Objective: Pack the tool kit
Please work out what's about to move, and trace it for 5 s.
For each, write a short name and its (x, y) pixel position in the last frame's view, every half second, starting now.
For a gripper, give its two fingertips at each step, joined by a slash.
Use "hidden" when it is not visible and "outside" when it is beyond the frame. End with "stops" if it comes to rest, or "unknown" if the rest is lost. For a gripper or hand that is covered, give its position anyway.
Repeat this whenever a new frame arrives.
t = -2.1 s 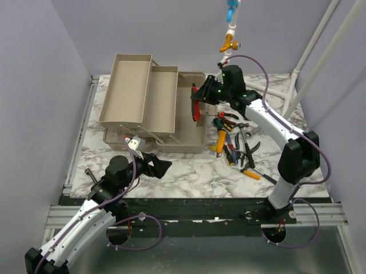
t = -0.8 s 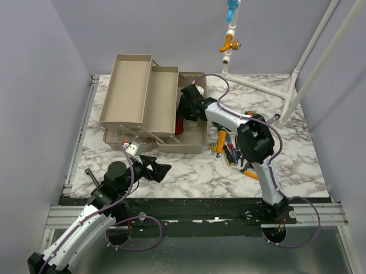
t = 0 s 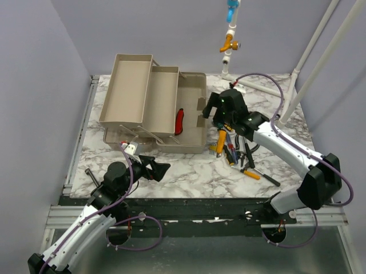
yellow utility knife: (221, 143) (221, 143) (221, 143) (221, 137) (221, 127) (199, 111) (185, 104) (186, 107) (191, 112) stops
robot's left gripper: (155, 158)/(169, 164) (152, 157)/(167, 162) (152, 158)/(167, 162) (152, 158)/(167, 162) (152, 158)/(167, 162) (153, 158)/(168, 162) (153, 158)/(168, 162) (153, 158)/(168, 163) (156, 159)/(170, 165) (165, 165)/(178, 175) (165, 164)/(178, 174)
robot's right gripper: (205, 111)/(224, 116) (223, 131)/(235, 135) (219, 134)/(227, 137) (222, 133)/(222, 134) (226, 118)/(227, 118) (199, 99)/(200, 100) (185, 94)/(186, 94) (182, 104)/(184, 104) (185, 98)/(194, 99) (217, 125)/(228, 126) (224, 147)/(233, 147)

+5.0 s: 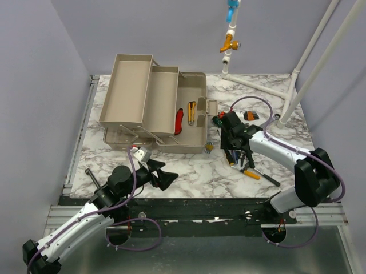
black and yellow screwdriver: (225, 147) (225, 147) (226, 138) (215, 133) (207, 135) (205, 135) (199, 128) (147, 87) (134, 96) stops
robot's left gripper: (165, 164)/(178, 174) (165, 164)/(177, 174) (167, 164)/(179, 174) (185, 151)/(194, 157) (199, 144)/(208, 148) (208, 137)/(211, 139) (206, 133)/(208, 133) (143, 87)/(146, 87) (131, 94)/(134, 94) (129, 95)/(139, 96) (118, 91)/(142, 92)
robot's right gripper: (224, 146)/(233, 146) (225, 153)/(230, 153) (225, 148)/(230, 148) (215, 142)/(219, 141) (206, 145)/(207, 143) (205, 145)/(207, 143) (204, 148)/(209, 142) (211, 137)/(221, 134) (230, 136)/(246, 140) (240, 143)/(255, 148) (231, 146)/(240, 148)

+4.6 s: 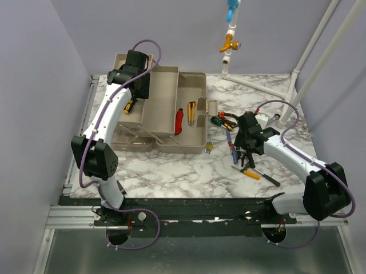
blue and red screwdriver: (232, 149) (232, 149) (232, 149) (227, 135) (220, 132) (213, 129) (193, 113) (171, 96) (172, 103) (172, 108) (172, 108)
robot's left gripper: (128, 95)/(141, 96) (118, 91)/(142, 91) (153, 112)/(169, 114) (190, 127)/(202, 130) (212, 128)/(222, 130) (223, 127)/(223, 127) (195, 104)/(196, 104) (170, 93)/(171, 93) (169, 100)/(170, 101) (163, 96)/(177, 99) (178, 99)/(193, 101)
robot's right gripper: (239, 144)/(252, 148) (230, 149)/(239, 150) (231, 153)/(235, 153) (227, 138)/(230, 138) (218, 138)/(220, 137) (217, 140)/(220, 138) (220, 136)/(229, 132) (232, 135)/(247, 139) (228, 140)/(239, 142) (226, 141)/(232, 142) (230, 141)/(231, 141)

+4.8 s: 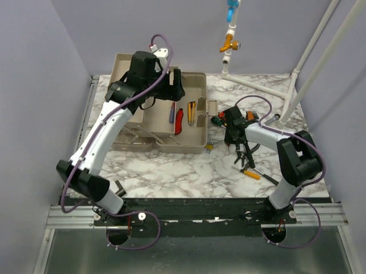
blue and red screwdriver: (228, 141) (222, 138) (217, 135) (213, 130) (208, 123) (185, 111) (162, 108) (169, 116) hidden hidden hidden
robot's left gripper: (168, 90)/(184, 93) (191, 115)/(205, 116) (210, 117)/(220, 116) (219, 118)/(220, 118) (213, 107)/(214, 107) (167, 84)/(169, 84) (161, 95)/(164, 96) (158, 89)/(174, 91) (173, 108)/(189, 112) (181, 114)/(194, 118) (202, 125)/(213, 126)
robot's right gripper: (228, 142)/(230, 142) (227, 134)/(228, 134) (217, 135)/(217, 135) (217, 133)/(217, 133) (216, 134)/(227, 131) (230, 132)/(245, 135) (236, 142)/(251, 145) (241, 146)/(253, 150) (246, 150)/(252, 153) (246, 147)/(246, 147) (243, 139)/(246, 140)

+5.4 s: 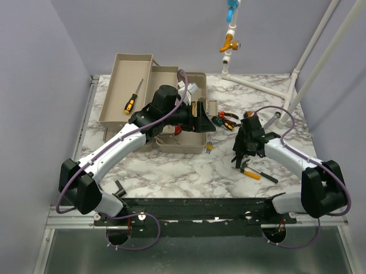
black-handled claw hammer: (240, 146) (240, 146) (240, 140) (236, 142) (231, 138) (231, 136) (207, 124) (182, 112) (161, 102) stops
robot's left gripper: (204, 127)/(215, 128) (198, 127)/(210, 129) (196, 131)/(211, 134) (216, 145)/(230, 145) (230, 138)/(238, 138) (236, 135)/(236, 135) (215, 123)/(216, 123) (164, 82)/(166, 82) (161, 98)/(162, 98) (153, 93)/(169, 97) (165, 90)/(182, 93)
robot's right gripper: (235, 148)/(245, 151) (234, 152)/(241, 154) (238, 147)/(239, 148) (235, 151)/(236, 151) (230, 148)/(231, 148) (228, 148)/(233, 147) (231, 144)/(241, 142) (236, 140)/(246, 141) (240, 138)/(251, 141) (237, 143)/(249, 148) (238, 143)/(251, 149)

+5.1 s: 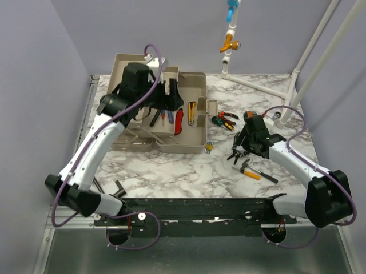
orange-handled screwdriver: (246, 172) (246, 172) (246, 180) (244, 180) (231, 164) (218, 147) (217, 144) (207, 139) hidden hidden hidden
robot's left gripper: (167, 99)/(183, 102) (166, 131)/(180, 136) (165, 139)/(178, 144) (164, 141)/(177, 146) (176, 151)/(190, 157) (198, 148)/(209, 151) (220, 140)/(224, 141) (211, 138)/(212, 139) (137, 97)/(140, 98) (123, 89)/(126, 90) (119, 85)/(137, 88)
robot's right gripper: (239, 142)/(252, 149) (250, 153)/(260, 161) (250, 172)/(258, 180) (251, 175)/(251, 176) (226, 149)/(227, 150) (218, 136)/(218, 137) (217, 133)/(217, 133) (219, 132)/(225, 132) (224, 132)/(234, 134) (235, 136)/(249, 143) (234, 140)/(248, 146)

